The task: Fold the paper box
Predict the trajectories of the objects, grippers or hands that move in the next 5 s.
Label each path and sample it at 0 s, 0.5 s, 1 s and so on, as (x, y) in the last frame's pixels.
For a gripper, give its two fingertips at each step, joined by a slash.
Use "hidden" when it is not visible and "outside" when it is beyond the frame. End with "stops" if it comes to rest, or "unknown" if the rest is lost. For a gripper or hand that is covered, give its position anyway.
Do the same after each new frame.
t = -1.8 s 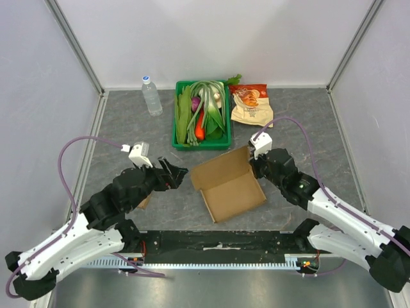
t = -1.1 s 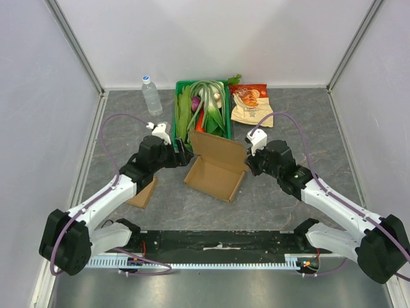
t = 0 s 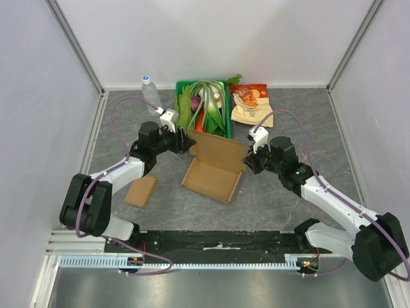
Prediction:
brown cardboard box: (215, 167) (216, 171) (218, 176) (220, 184) (223, 188) (224, 193) (221, 196) (221, 197) (221, 198) (221, 198) (221, 194)
robot's left gripper: (189, 139)/(195, 142) (195, 142)/(195, 142) (194, 153)/(194, 153) (196, 164)/(196, 164) (199, 170)/(199, 170) (198, 178)/(198, 178) (197, 180)/(197, 180) (196, 181)/(196, 181) (196, 181)/(196, 181) (196, 182)/(196, 182) (187, 181)/(199, 184)
robot's right gripper: (243, 160)/(243, 160) (245, 155)/(245, 155) (245, 159)/(245, 159) (248, 170)/(248, 170) (249, 173)/(249, 173) (249, 181)/(249, 181) (241, 186)/(259, 185) (237, 202)/(254, 192) (219, 191)/(228, 177) (217, 182)/(219, 177) (215, 185)/(215, 185)

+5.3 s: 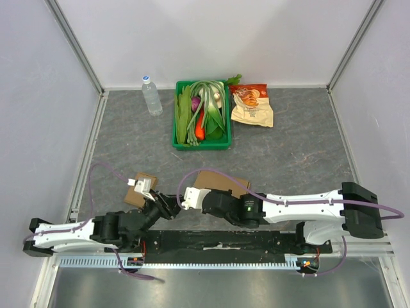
brown cardboard box: (221, 191) (226, 193) (232, 196) (233, 199) (232, 199) (230, 199) (229, 197) (230, 191) (229, 186) (220, 183) (215, 186)
robot's left gripper: (182, 195)/(187, 196) (191, 180)/(195, 180) (209, 196)/(211, 196) (204, 194)/(208, 194) (217, 199)/(219, 199) (210, 189)/(219, 192) (192, 198)/(205, 197) (199, 197)/(211, 193) (209, 190)/(216, 187) (200, 182)/(204, 179) (195, 190)/(197, 184)
robot's right gripper: (214, 193)/(214, 193) (214, 216)/(217, 205) (221, 213)/(233, 203) (235, 195)/(241, 194) (237, 198)/(242, 197) (251, 195)/(261, 195) (254, 191)/(255, 191) (256, 187)/(256, 187) (256, 185)/(256, 185) (224, 179)/(240, 165) (208, 209)/(218, 188)

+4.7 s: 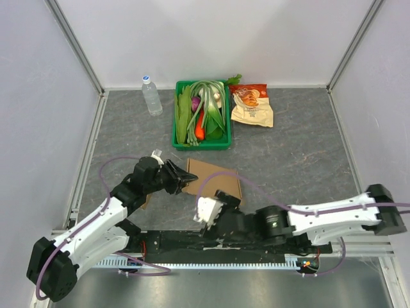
brown cardboard box: (213, 182) (216, 190) (224, 181) (227, 176) stops
robot's left gripper: (194, 182)/(196, 178) (195, 191)/(197, 185) (178, 181)/(186, 170) (182, 169)/(190, 171) (194, 166)/(200, 170) (195, 164)/(199, 167) (196, 162)/(200, 164) (198, 165)/(199, 165) stops
robot's right gripper: (208, 222)/(217, 199) (210, 199)/(217, 184) (221, 183)/(224, 177) (222, 180)/(224, 174) (221, 180)/(222, 175) (221, 180)/(223, 175) stops

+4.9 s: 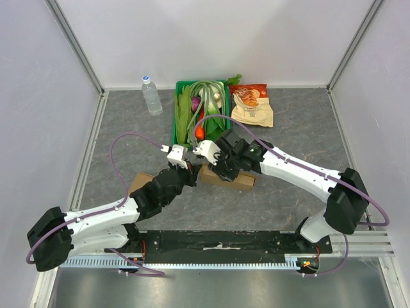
robot's right gripper: (222, 178)/(224, 173) (228, 172)/(245, 159) (259, 174)/(263, 172) (260, 174)/(262, 173) (257, 174)/(257, 174) (254, 170)/(254, 170) (254, 173)/(260, 172) (260, 176)/(264, 174) (261, 173)/(261, 173) (256, 169)/(256, 169) (260, 174)/(264, 172)

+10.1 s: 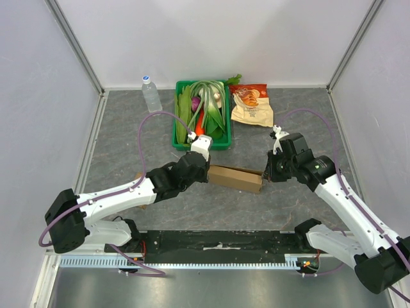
robot's left gripper: (209, 167)/(209, 167) (208, 166)/(208, 166) (212, 168)/(212, 168) (214, 167)/(214, 167) (212, 168)/(212, 168) (212, 168)/(212, 168) (211, 168)/(211, 168) (212, 169)/(212, 169) (211, 169)/(211, 169) (198, 176)/(210, 180) (194, 164)/(208, 163)
robot's right gripper: (262, 177)/(262, 177) (259, 172)/(259, 172) (266, 179)/(266, 179) (267, 179)/(267, 179) (265, 179)/(268, 178) (255, 182)/(273, 183) (255, 173)/(264, 191) (256, 168)/(259, 187) (256, 170)/(256, 184) (255, 171)/(255, 181) (253, 168)/(253, 177)

